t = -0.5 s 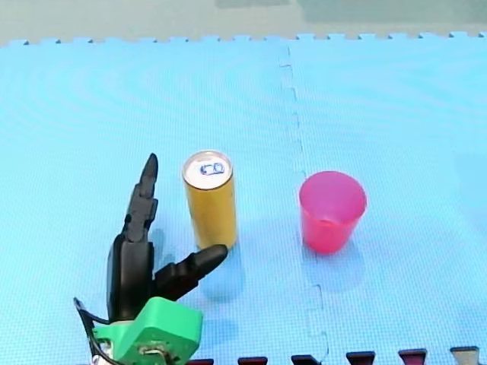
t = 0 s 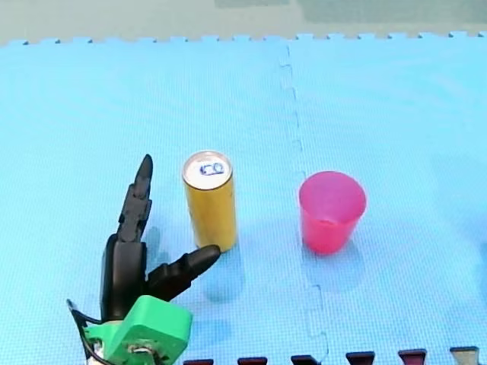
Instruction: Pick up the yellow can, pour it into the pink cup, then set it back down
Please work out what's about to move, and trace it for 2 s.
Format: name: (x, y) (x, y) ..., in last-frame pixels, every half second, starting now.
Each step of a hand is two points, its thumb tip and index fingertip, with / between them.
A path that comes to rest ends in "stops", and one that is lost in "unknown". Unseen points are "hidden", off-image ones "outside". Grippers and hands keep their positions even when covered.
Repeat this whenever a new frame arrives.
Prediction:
left hand: (218, 249)/(148, 156) (215, 246)/(146, 153) (211, 243)/(144, 151) (206, 242)/(141, 150) (202, 242)/(139, 150)
right hand: outside (485, 197)/(485, 169) (477, 197)/(480, 170) (462, 198)/(469, 172) (452, 198)/(461, 173)

